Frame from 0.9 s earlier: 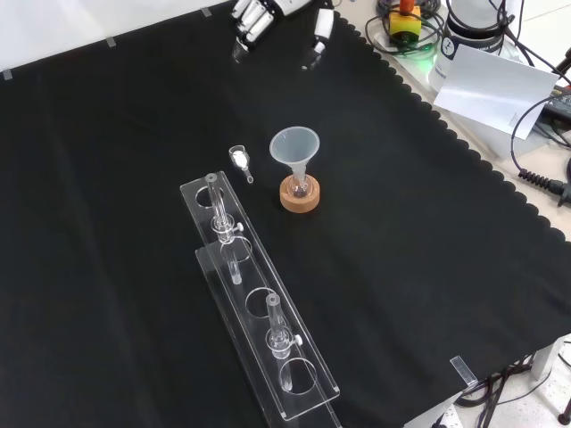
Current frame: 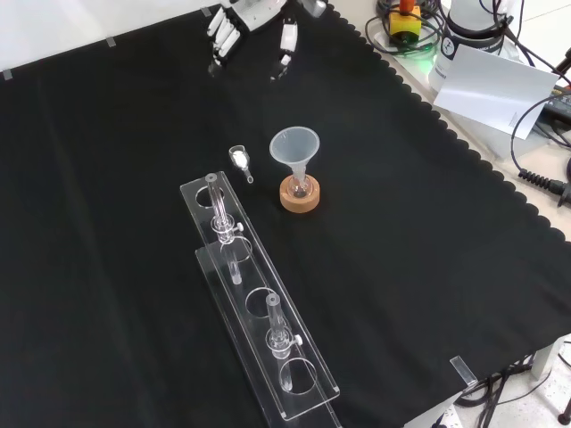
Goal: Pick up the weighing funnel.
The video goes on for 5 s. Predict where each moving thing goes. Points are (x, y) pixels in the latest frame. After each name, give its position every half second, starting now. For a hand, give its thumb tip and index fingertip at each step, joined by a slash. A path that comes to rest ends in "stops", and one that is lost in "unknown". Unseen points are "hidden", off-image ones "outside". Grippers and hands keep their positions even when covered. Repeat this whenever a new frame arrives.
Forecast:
white five-fingered robot hand: (275, 78)/(213, 73) (266, 99)/(208, 97) (260, 119)/(206, 121) (262, 135)/(211, 138) (263, 143)/(212, 148) (263, 148)/(214, 154) (262, 152)/(216, 159) (260, 154)/(217, 162) stops

